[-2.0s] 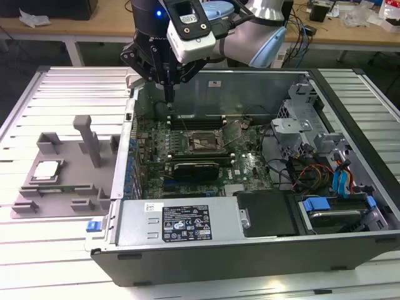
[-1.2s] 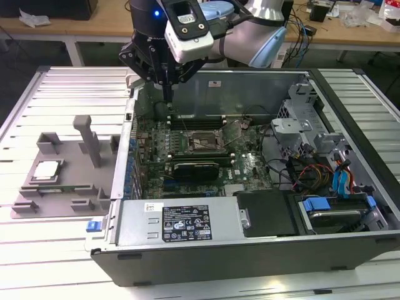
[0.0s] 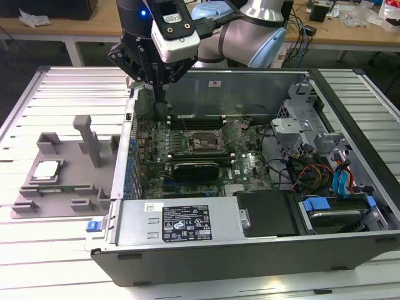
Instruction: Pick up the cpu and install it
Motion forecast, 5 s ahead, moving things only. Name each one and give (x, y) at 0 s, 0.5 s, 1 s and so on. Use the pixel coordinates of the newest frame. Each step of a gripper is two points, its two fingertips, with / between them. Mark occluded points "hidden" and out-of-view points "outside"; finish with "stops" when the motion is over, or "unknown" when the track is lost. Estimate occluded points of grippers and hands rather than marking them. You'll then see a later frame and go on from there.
gripper: (162, 103)/(162, 103) (159, 103)/(159, 103) (155, 103)/(155, 103) (151, 103)/(151, 103) (146, 104)/(146, 104) (141, 104)/(141, 104) (136, 104)/(136, 104) (128, 104)/(128, 104) (122, 104)/(122, 104) (114, 104)/(113, 104) (107, 104)/(107, 104)

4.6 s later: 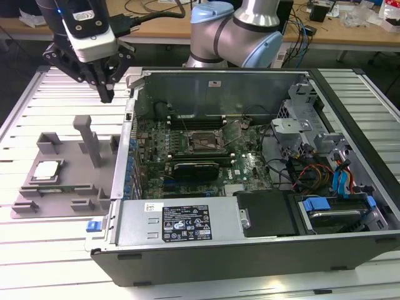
gripper: (112, 104)/(112, 104) (105, 104)/(105, 104) (98, 105)/(98, 105) (90, 105)/(90, 105) (80, 106)/(80, 106) (73, 107)/(73, 107) (64, 110)/(64, 110) (56, 112)/(56, 112) (52, 112)/(52, 112) (47, 113)/(47, 113) (45, 117)/(45, 117)

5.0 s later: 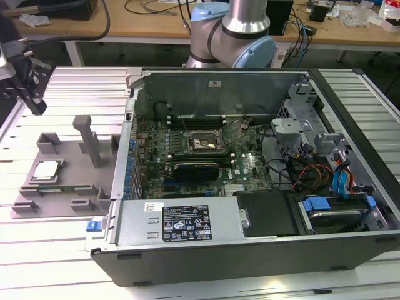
gripper: (45, 117)/(45, 117) (45, 120)/(44, 120) (44, 124)/(44, 124) (45, 129)/(45, 129) (45, 130)/(45, 130) (45, 130)/(45, 130) (44, 130)/(44, 130) (42, 131)/(42, 131) (39, 132)/(39, 132) (38, 135)/(38, 135) (38, 137)/(37, 137)

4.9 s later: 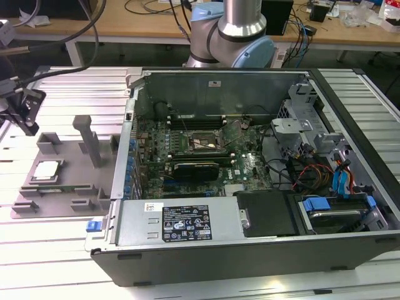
gripper: (38, 137)/(37, 137) (38, 138)/(37, 138) (38, 140)/(37, 140) (37, 143)/(37, 143) (37, 147)/(37, 147) (37, 147)/(37, 147) (37, 150)/(36, 150) (37, 153)/(36, 153) (38, 156)/(37, 156) (41, 161)/(41, 161) (43, 163)/(42, 163)

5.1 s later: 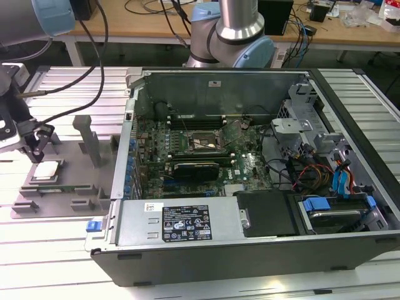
gripper: (43, 163)/(43, 163) (44, 165)/(44, 165) (46, 168)/(46, 168) (47, 170)/(47, 170) (50, 170)/(45, 170) (57, 169)/(37, 170) (62, 171)/(35, 172) (64, 172)/(38, 173) stops

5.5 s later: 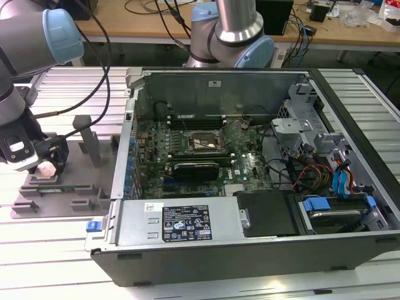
silver square CPU: (46, 170) (46, 170) (46, 170) (46, 170) (46, 170) (46, 169) (45, 168) (42, 164) (38, 158) (35, 153) (31, 148)
gripper: (65, 172)/(39, 174) (63, 173)/(42, 174) (63, 172)/(41, 173) (63, 173)/(42, 174) (63, 173)/(42, 174) (62, 172)/(42, 174) (62, 171)/(41, 172) (59, 168)/(39, 169) (56, 163)/(35, 164) (52, 157)/(30, 158) (49, 153)/(27, 154)

